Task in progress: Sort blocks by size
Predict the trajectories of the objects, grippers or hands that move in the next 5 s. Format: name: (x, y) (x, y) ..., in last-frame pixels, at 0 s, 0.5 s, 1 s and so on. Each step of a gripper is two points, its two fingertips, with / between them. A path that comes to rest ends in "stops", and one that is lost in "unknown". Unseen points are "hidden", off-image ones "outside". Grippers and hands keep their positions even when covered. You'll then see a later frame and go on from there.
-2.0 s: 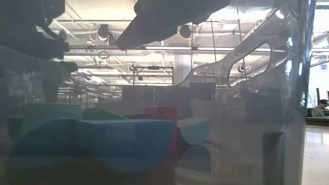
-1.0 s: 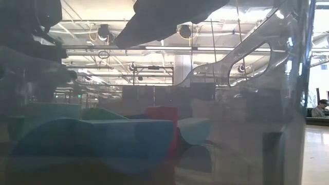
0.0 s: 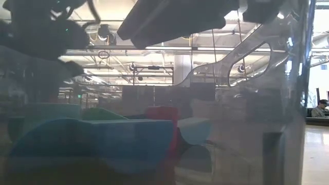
red triangular block: (47, 103) (68, 57) (83, 45) (98, 34) (108, 25) (109, 20) (110, 11) (114, 3) (141, 9) (132, 55) (135, 76)
red rectangular block: (162, 129) (162, 129) (162, 129) (162, 129) (162, 129) (162, 129) (162, 129) (162, 129) (162, 129) (162, 129) (170, 130)
robot's left gripper: (51, 105)/(37, 103) (74, 64)/(60, 56) (86, 44)/(72, 33) (105, 25)/(92, 11) (115, 23)/(102, 8) (121, 12)/outside (126, 11)/outside (128, 0)/outside outside outside outside
robot's right gripper: (131, 45)/(121, 38) (130, 35)/(124, 22) (123, 1)/outside (119, 6)/outside (113, 14)/(109, 2) (113, 14)/(111, 6) (113, 11)/(112, 8) outside (128, 14)/(123, 20) (131, 25)/(123, 36) (132, 13)/(126, 23)

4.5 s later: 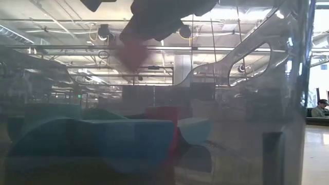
red triangular block: (132, 55) (135, 76) (138, 97) (141, 114) stops
red rectangular block: (162, 129) (170, 130) (178, 131) (184, 132) stops
green triangular block: (102, 119) (100, 117) (98, 115) stops
robot's left gripper: outside outside outside outside (118, 1)/outside (125, 12)/(123, 6) (124, 23)/(123, 16) (123, 39)/(124, 35) (120, 43)/(120, 38) (105, 40)/(105, 35) (98, 51)/(95, 47)
robot's right gripper: (131, 25)/(123, 36) (132, 13)/(126, 23) outside outside outside outside (207, 10)/(207, 10) (225, 20)/(225, 20) (245, 19)/(245, 19) (253, 30)/(253, 30) (254, 37)/(254, 37)

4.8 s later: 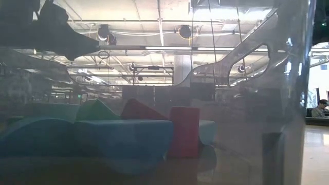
robot's left gripper: (101, 47)/(99, 42) (92, 52)/(89, 47) (89, 54)/(85, 48) (87, 50)/(85, 47) (86, 49)/(86, 49) (86, 48)/(86, 48) (87, 46)/(87, 46) (87, 46)/(87, 46) (87, 46)/(87, 46) (88, 50)/(88, 50) (89, 55)/(89, 55)
robot's right gripper: (252, 38)/(252, 38) (257, 36)/(257, 36) (256, 38)/(256, 38) (256, 41)/(256, 41) (256, 43)/(256, 43) (261, 30)/(261, 30) (250, 36)/(250, 36) (256, 37)/(256, 37) (257, 43)/(257, 43) (254, 55)/(254, 55) (254, 55)/(254, 55)

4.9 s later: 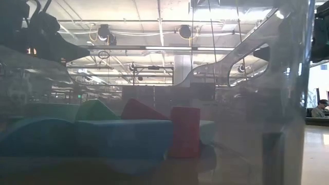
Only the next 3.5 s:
robot's left gripper: (89, 55)/(89, 55) (86, 53)/(86, 53) (83, 50)/(83, 50) stops

